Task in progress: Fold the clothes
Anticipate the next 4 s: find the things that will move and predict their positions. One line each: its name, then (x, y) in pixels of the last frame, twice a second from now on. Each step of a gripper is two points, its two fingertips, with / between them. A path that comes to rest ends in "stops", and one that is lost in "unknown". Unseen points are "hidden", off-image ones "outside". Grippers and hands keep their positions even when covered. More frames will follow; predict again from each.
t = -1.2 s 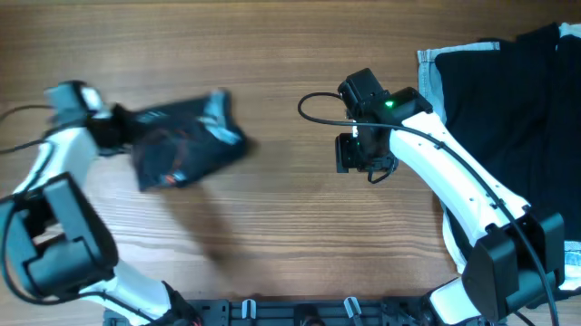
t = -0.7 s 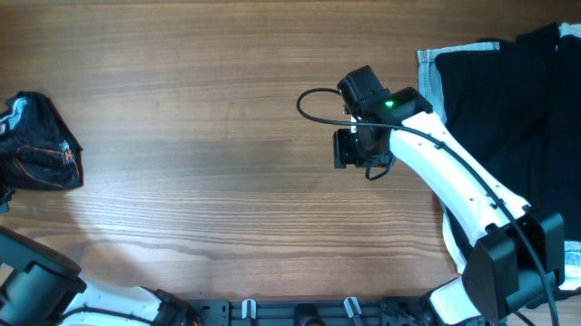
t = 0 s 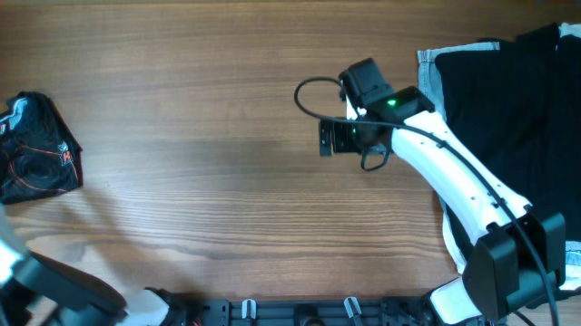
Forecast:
robot's left gripper: outside (154, 156)/(197, 139) (134, 172)/(184, 156) (109, 214)/(166, 204) (120, 237)/(175, 226) (120, 238)/(175, 226) (120, 238)/(175, 226) (119, 235)/(173, 224) (135, 170)/(183, 165)
robot's right gripper: (323, 141)/(366, 140) (373, 123)/(412, 135) (399, 137)/(450, 144) (433, 190)/(484, 203) (430, 186)/(481, 196) (404, 169)/(454, 164) (400, 171)/(449, 165) stops

